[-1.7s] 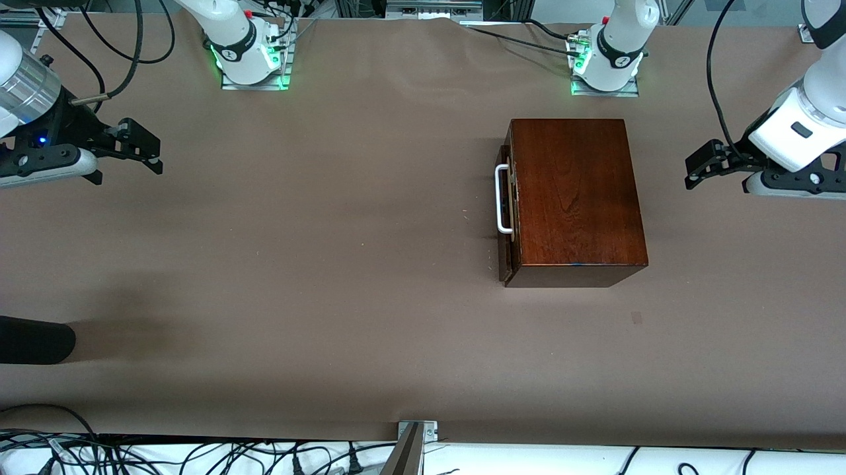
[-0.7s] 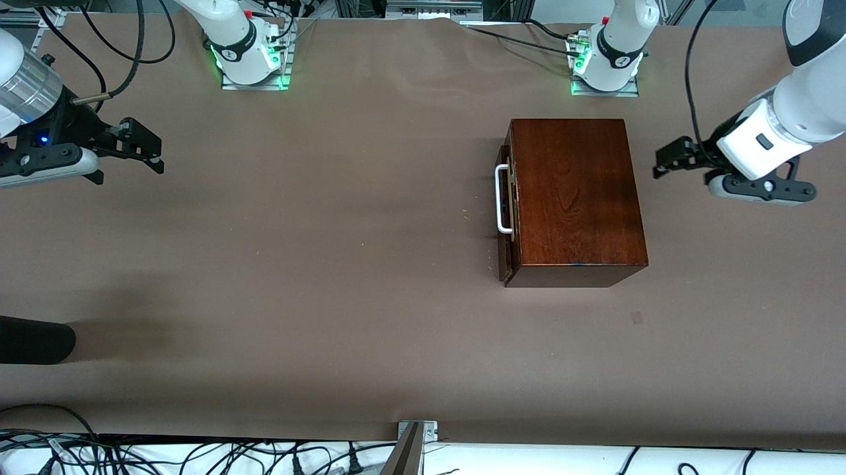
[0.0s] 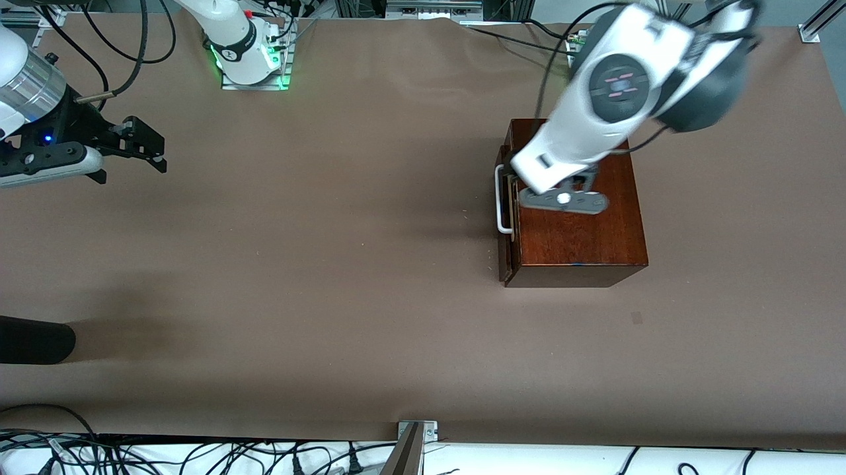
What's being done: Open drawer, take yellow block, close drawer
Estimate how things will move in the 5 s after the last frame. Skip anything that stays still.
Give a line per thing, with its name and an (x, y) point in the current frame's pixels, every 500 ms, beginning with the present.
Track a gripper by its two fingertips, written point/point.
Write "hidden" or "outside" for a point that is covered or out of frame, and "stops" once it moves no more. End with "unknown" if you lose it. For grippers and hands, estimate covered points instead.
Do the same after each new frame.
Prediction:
wooden drawer with white handle: (558, 201) (558, 201) (558, 201) (558, 201) (555, 201) (537, 201) (514, 201) (506, 201) stops
yellow block: hidden hidden hidden hidden hidden (500, 193) (487, 193) (478, 194) stops
robot's left gripper: (517, 174)/(563, 179) (481, 194)/(524, 195) (469, 197)/(508, 196) (467, 195)/(504, 194) (463, 200)/(499, 198) (444, 201)/(480, 200) (421, 203)/(456, 202) (413, 200)/(451, 198) (464, 195)/(509, 196) (568, 211)/(619, 214) (648, 202)/(701, 206)
robot's right gripper: (107, 179)/(162, 169) (113, 176)/(169, 166) (118, 176)/(174, 164) (119, 175)/(175, 164) (120, 175)/(175, 164) (117, 176)/(172, 164) (117, 175)/(172, 164) (117, 175)/(172, 164) (119, 175)/(174, 163) (137, 175)/(191, 161) (245, 174)/(291, 149)

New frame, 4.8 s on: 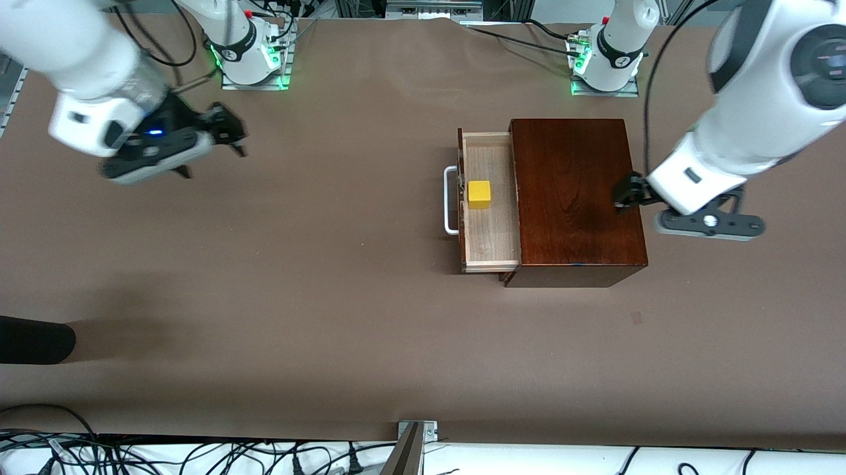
yellow block: (478, 194) (478, 194) (478, 194) (478, 194) (478, 194) (478, 194) (479, 194) (480, 190) (400, 208) (319, 226) (238, 245)
robot's left gripper: (621, 204)/(675, 209) (678, 200)/(730, 200) (679, 187)/(729, 187) (674, 186)/(726, 187) (673, 186)/(725, 187) (673, 186)/(724, 187) (664, 184)/(716, 186) (664, 180)/(716, 182) (654, 159)/(707, 170) (539, 116)/(573, 148) (431, 116)/(449, 154)
robot's right gripper: (189, 174)/(239, 154) (355, 168)/(387, 136) (462, 158)/(474, 126) (480, 189)/(481, 155) (480, 204)/(476, 172) (479, 210)/(475, 178) (481, 207)/(479, 188) (482, 199)/(482, 179) (420, 205)/(430, 181) (293, 238)/(312, 217) (219, 249)/(241, 240)

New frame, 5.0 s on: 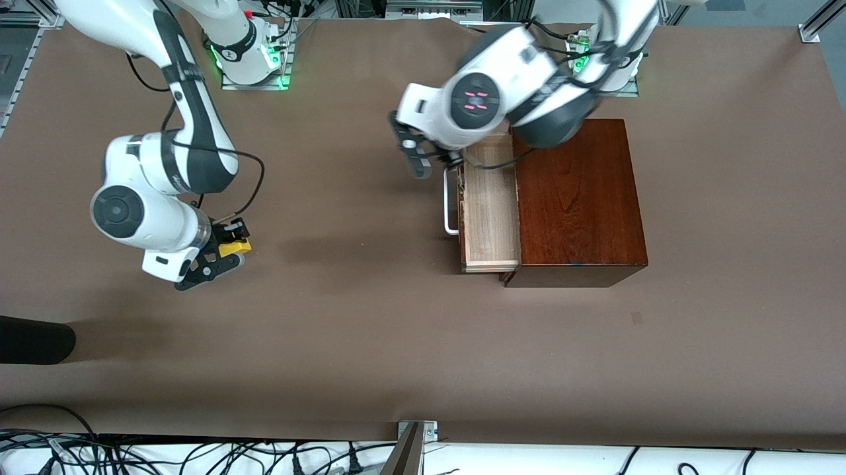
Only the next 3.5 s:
wooden drawer with white handle: (506, 201) (516, 201) (527, 201) (554, 201) stops
yellow block: (234, 245) (238, 239) (242, 232) stops
robot's left gripper: (428, 118)/(445, 157) (422, 164)/(418, 199) (459, 167)/(456, 203) (492, 171)/(492, 208) (497, 173)/(498, 211) (512, 172)/(522, 216) (609, 197)/(644, 239) (654, 198)/(710, 212)
robot's right gripper: (220, 249)/(241, 239) (229, 234)/(249, 230) (228, 230)/(251, 227) (196, 243)/(236, 237) (132, 203)/(183, 194) (109, 160)/(162, 149) (104, 157)/(158, 147) (101, 157)/(155, 148)

